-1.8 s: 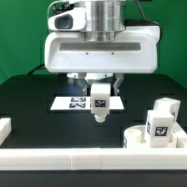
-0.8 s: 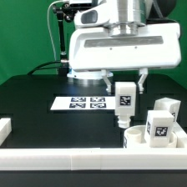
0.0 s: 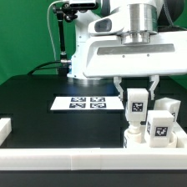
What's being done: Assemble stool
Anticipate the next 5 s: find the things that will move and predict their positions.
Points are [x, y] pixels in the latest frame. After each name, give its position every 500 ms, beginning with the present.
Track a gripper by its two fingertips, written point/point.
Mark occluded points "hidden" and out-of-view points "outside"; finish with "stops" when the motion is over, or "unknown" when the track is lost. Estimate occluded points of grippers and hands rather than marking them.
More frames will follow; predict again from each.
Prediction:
white stool leg: [137, 109] [135, 112] [133, 115] [132, 117] [132, 116] [132, 116] [132, 116] [129, 115] [125, 114] [127, 113] [128, 112]
white stool leg: [159, 130] [156, 129] [153, 129] [152, 129] [152, 129] [150, 129] [148, 129] [145, 127] [142, 124] [138, 125] [136, 126]
white stool leg: [165, 117] [164, 117] [163, 117] [162, 117] [164, 117] [168, 118] [172, 119] [169, 117] [166, 114] [164, 117] [163, 118]
round white stool seat: [150, 140] [149, 140] [147, 140] [146, 140] [147, 140] [149, 140] [151, 140] [150, 140] [150, 138] [145, 138] [143, 138]
gripper: [128, 100]/[146, 99] [126, 102]/[144, 102] [125, 107]/[142, 107] [124, 109]/[141, 109] [124, 109]/[141, 109] [123, 109]/[141, 109] [126, 109]/[144, 108] [126, 109]/[140, 108] [125, 108]/[134, 107] [127, 105]/[145, 103] [126, 99]/[146, 95]

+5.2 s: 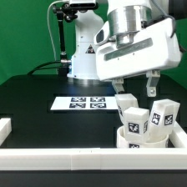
white stool leg: [128, 112] [128, 112] [128, 112] [131, 111] [133, 111] [133, 111] [133, 111] [133, 111] [133, 111] [134, 112] [136, 112]
white stool leg: [136, 126] [136, 126] [136, 126] [136, 126] [138, 125] [138, 125] [138, 125] [138, 125] [139, 125] [136, 125] [125, 124]
white stool leg: [163, 118] [163, 118] [163, 118] [163, 118] [167, 119] [167, 119] [167, 119] [167, 119] [168, 118] [167, 119] [162, 123]
round white stool seat: [143, 138] [143, 138] [143, 138] [143, 138] [146, 138] [146, 138] [146, 138] [146, 138] [147, 138] [146, 139] [141, 139]
gripper: [124, 99]/[147, 96] [111, 100]/[143, 99] [106, 101]/[139, 100] [121, 98]/[149, 97] [128, 96]/[149, 96] [138, 98]/[144, 98] [142, 100]/[139, 99] [138, 101]/[136, 100] [137, 101]/[135, 100] [137, 101]/[135, 100] [134, 100]/[138, 100]

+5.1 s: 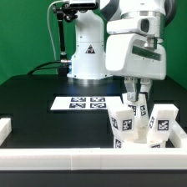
white stool leg: [136, 112] [145, 111] [150, 110] [151, 110] [153, 110] [156, 109] [159, 110] [161, 110] stops
white stool leg: [123, 124] [124, 121] [124, 119] [125, 118] [125, 115] [123, 111] [124, 109] stops
white stool leg: [162, 124] [161, 125] [160, 125] [160, 125] [154, 123] [144, 120] [141, 119] stops
round white stool seat: [140, 139] [142, 139] [144, 139] [145, 138] [143, 136] [140, 134] stops
gripper: [135, 100]/[141, 100] [141, 101]/[155, 101] [142, 103]/[159, 103] [143, 103]/[161, 103] [147, 103]/[162, 103] [154, 103]/[162, 104] [156, 102]/[159, 104] [159, 98]/[170, 100] [157, 97]/[175, 98] [152, 97]/[183, 95] [151, 94]/[185, 91]

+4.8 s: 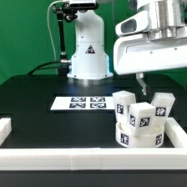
white stool leg: [125, 109] [125, 109] [125, 109] [125, 109] [125, 109] [125, 109] [122, 110] [123, 109] [124, 109] [127, 108] [131, 108]
round white stool seat: [140, 134] [140, 134] [140, 134] [140, 134] [140, 134] [140, 134] [137, 134] [138, 134] [138, 134] [141, 133] [144, 133]
gripper: [152, 93]/[185, 90] [152, 93]/[184, 90] [157, 94]/[177, 91] [160, 94]/[172, 93] [172, 96]/[169, 95] [166, 99]/[162, 97] [158, 102]/[156, 101] [157, 102]/[157, 101] [151, 102]/[160, 102] [153, 102]/[169, 101] [156, 101]/[174, 101]

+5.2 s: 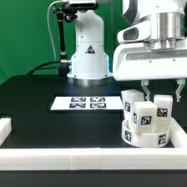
white stool leg: [162, 112] [160, 112] [160, 112] [156, 112] [154, 112] [153, 112] stops
white stool leg: [133, 107] [135, 107] [138, 106] [145, 105] stops
white stool leg: [144, 118] [143, 118] [140, 117] [131, 114] [128, 112] stops
round white stool seat: [146, 132] [146, 132] [146, 132] [144, 130] [144, 130] stops
gripper: [155, 101]/[173, 101] [154, 102]/[170, 101] [156, 101]/[167, 101] [158, 100]/[162, 100] [158, 100]/[157, 101] [155, 89]/[159, 88] [153, 91]/[174, 89] [148, 93]/[180, 90] [147, 93]/[180, 90] [147, 98]/[172, 94] [146, 100]/[165, 96]

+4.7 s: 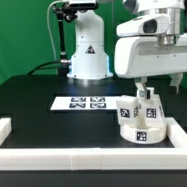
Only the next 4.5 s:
white stool leg: [153, 112] [152, 112] [150, 112] [151, 112] [152, 113] [154, 113] [158, 113] [161, 113] [163, 113] [164, 113]
white stool leg: [146, 104] [145, 105] [144, 105] [145, 105] [145, 105] [145, 105] [144, 105] [141, 106] stops
white stool leg: [128, 112] [126, 112] [124, 112] [124, 112] [124, 112] [126, 112] [131, 114] [135, 116] stops
gripper: [148, 98]/[171, 94] [146, 100]/[162, 96] [150, 102]/[159, 99] [150, 101]/[158, 99] [148, 101]/[160, 100] [147, 101]/[163, 101] [152, 100]/[169, 101] [154, 100]/[169, 101] [156, 99]/[168, 102] [159, 99]/[165, 102]

